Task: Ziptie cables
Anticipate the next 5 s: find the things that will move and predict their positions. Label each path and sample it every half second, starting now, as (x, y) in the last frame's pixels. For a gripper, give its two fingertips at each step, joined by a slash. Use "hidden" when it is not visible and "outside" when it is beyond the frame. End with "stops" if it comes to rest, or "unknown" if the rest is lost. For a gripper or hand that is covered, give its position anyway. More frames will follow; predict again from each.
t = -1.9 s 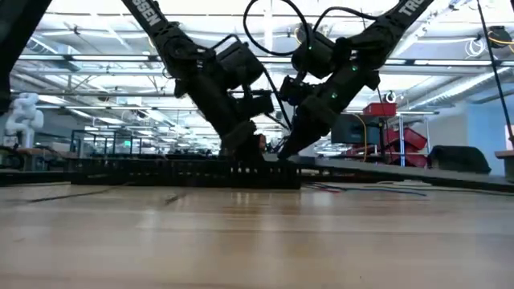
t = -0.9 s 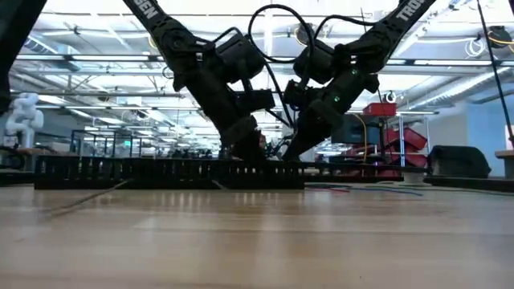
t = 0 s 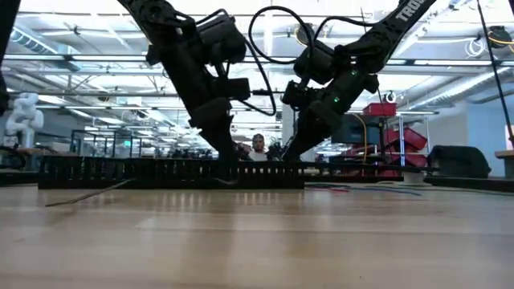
black slotted cable duct: (171, 173) (173, 173) (191, 173) (198, 173) (203, 173) (205, 173) (211, 173) stops
long black zip tie: (92, 193) (90, 193) (107, 195) (112, 194) (117, 194) (118, 193) (125, 193) stops
black zip tie: (226, 181) (220, 181) (223, 185) (222, 188) (226, 188) (226, 191) (233, 189) stops
bundle of colored wires: (335, 188) (335, 188) (345, 188) (350, 188) (354, 188) (355, 188) (361, 188) stops
long black cover strip: (315, 165) (316, 165) (320, 165) (325, 164) (334, 164) stops
left gripper: (234, 169)/(239, 167) (222, 181)/(232, 177) (231, 183)/(239, 178) (235, 183)/(243, 178) (243, 183)/(250, 178) (244, 183)/(251, 178) (249, 183)/(256, 178) stops
right gripper: (282, 160)/(285, 161) (283, 160)/(286, 161) (283, 160)/(287, 161) (270, 158)/(273, 160) (271, 157)/(275, 159) (270, 157)/(274, 159) (267, 160)/(270, 161) (267, 160)/(270, 161) (269, 159)/(272, 161) (279, 139)/(282, 140) (295, 158)/(298, 159)

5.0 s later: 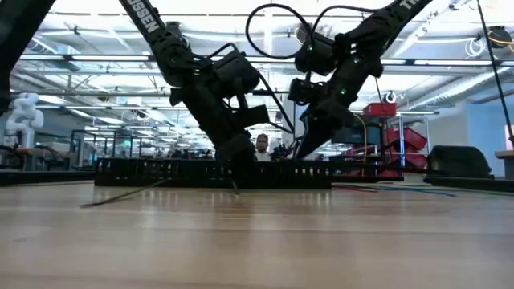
black slotted cable duct: (213, 173) (211, 172) (210, 171) (209, 173) (210, 173) (210, 173) (203, 173) (196, 173) (190, 173) stops
long black zip tie: (127, 193) (127, 193) (127, 193) (133, 192) (119, 189) (118, 189) (106, 189) (98, 191) (90, 192) (88, 191) (84, 189)
black zip tie: (234, 185) (235, 186) (236, 187) (240, 184) (226, 181) (225, 181) (215, 181) (214, 181) (209, 182) (203, 182) (196, 181)
bundle of colored wires: (364, 188) (363, 188) (362, 188) (361, 188) (361, 188) (361, 188) (356, 188) (353, 188) (349, 188) stops
long black cover strip: (337, 165) (336, 165) (335, 165) (332, 165) (330, 165) (330, 165) (327, 165) stops
left gripper: (251, 183)/(258, 178) (251, 182)/(258, 177) (251, 181)/(258, 177) (251, 181)/(258, 177) (262, 174)/(267, 172) (262, 177)/(267, 174) (258, 181)/(264, 177) (256, 180)/(262, 176) (252, 180)/(259, 176) (248, 179)/(255, 175) (240, 175)/(248, 172)
right gripper: (295, 158)/(298, 159) (290, 159)/(294, 159) (286, 159)/(289, 160) (286, 159)/(289, 160) (286, 159)/(289, 160) (286, 159)/(289, 160) (278, 160)/(281, 160) (274, 160)/(277, 161) (269, 159)/(272, 161) (265, 159)/(268, 161) (264, 159)/(267, 161)

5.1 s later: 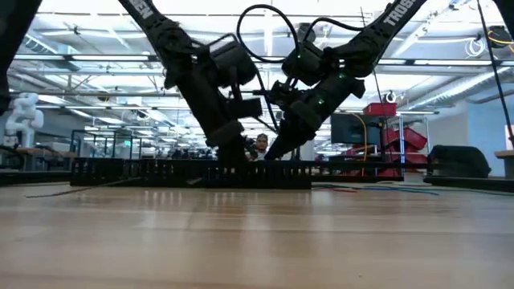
left gripper: (239, 174)/(247, 171) (243, 181)/(251, 177) (243, 181)/(250, 177) (242, 181)/(249, 177) (242, 181)/(249, 177) (242, 181)/(249, 177) (237, 179)/(244, 176) (224, 176)/(232, 173) (232, 177)/(238, 173) (241, 176)/(246, 172) (236, 176)/(243, 172)

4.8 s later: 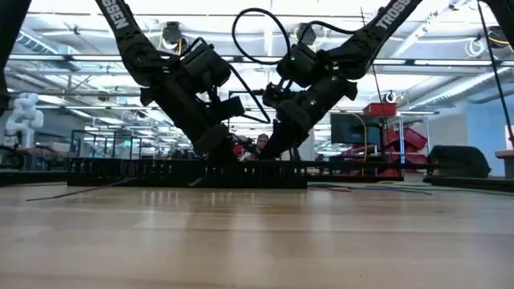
black slotted cable duct: (187, 173) (188, 173) (191, 173) (200, 174) stops
long black zip tie: (83, 190) (80, 189) (76, 187) (69, 185) (67, 184) (70, 186) (68, 185) (72, 186) (80, 189) (89, 191) (96, 192)
black zip tie: (196, 181) (186, 181) (176, 180) (165, 178) (160, 178) (161, 179) (159, 179) (165, 180) (181, 181) (197, 182) (208, 183)
bundle of colored wires: (341, 188) (339, 188) (337, 188) (338, 188) (342, 189) (345, 189) (345, 189) (346, 189) (348, 188) (350, 188) (354, 188)
long black cover strip: (321, 164) (321, 164) (324, 164) (340, 164) (348, 164) (344, 164) (342, 164) (341, 164) (340, 164) (338, 164) (335, 164)
left gripper: (239, 176)/(244, 172) (232, 177)/(241, 173) (225, 177)/(237, 173) (218, 173)/(233, 169) (225, 169)/(237, 165) (239, 165)/(245, 162) (229, 164)/(236, 160) (220, 166)/(230, 161) (220, 173)/(232, 168) (220, 179)/(233, 174) (223, 181)/(236, 177)

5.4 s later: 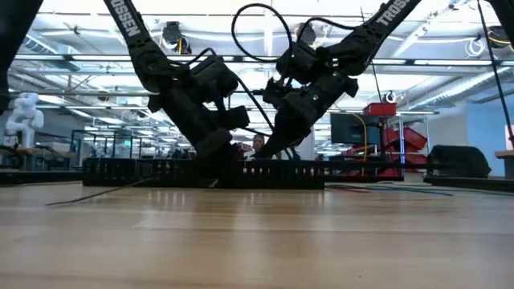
long black zip tie: (100, 193) (101, 193) (101, 193) (103, 193) (104, 193) (104, 194) (108, 194) (116, 193) (109, 192) stops
black zip tie: (214, 183) (214, 183) (215, 183) (216, 184) (217, 184) (218, 184) (224, 184) (234, 183) (221, 181) stops
long black cover strip: (331, 164) (331, 164) (331, 164) (331, 164) (331, 164) (331, 164) (329, 164) (323, 164) stops
left gripper: (226, 181)/(239, 177) (226, 181)/(239, 177) (226, 181)/(239, 177) (227, 181)/(240, 177) (227, 181)/(240, 177) (228, 181)/(240, 177) (231, 181)/(242, 177) (238, 181)/(245, 177) (230, 161)/(236, 159) (201, 165)/(212, 161) (191, 173)/(204, 168)
right gripper: (254, 157)/(258, 158) (269, 153)/(272, 154) (248, 159)/(251, 161) (252, 146)/(255, 148) (262, 142)/(265, 143) (274, 151)/(278, 152) (271, 158)/(275, 159) (256, 158)/(260, 160) stops

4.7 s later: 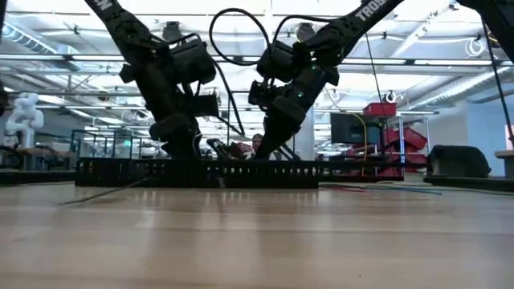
long black zip tie: (107, 193) (112, 191) (116, 190) (126, 193) (137, 193) (140, 193) (140, 193) (141, 194) (144, 195) (149, 195) (152, 195)
black zip tie: (221, 182) (225, 182) (231, 181) (242, 181) (256, 179) (260, 181) (261, 182) (261, 183) (262, 183) (265, 182) (267, 182)
left gripper: (186, 171)/(201, 166) (194, 174)/(207, 170) (199, 177)/(211, 172) (203, 178)/(214, 173) (205, 178)/(216, 173) (205, 178)/(216, 173) (202, 172)/(213, 168) (186, 176)/(201, 171) (183, 178)/(198, 174) (190, 179)/(203, 174) (193, 179)/(206, 174)
right gripper: (254, 158)/(258, 160) (256, 159)/(260, 160) (250, 158)/(254, 159) (243, 155)/(247, 157) (246, 152)/(250, 154) (230, 157)/(234, 158) (228, 157)/(232, 159) (227, 157)/(231, 159) (228, 158)/(232, 159) (229, 158)/(233, 160) (221, 157)/(225, 158)

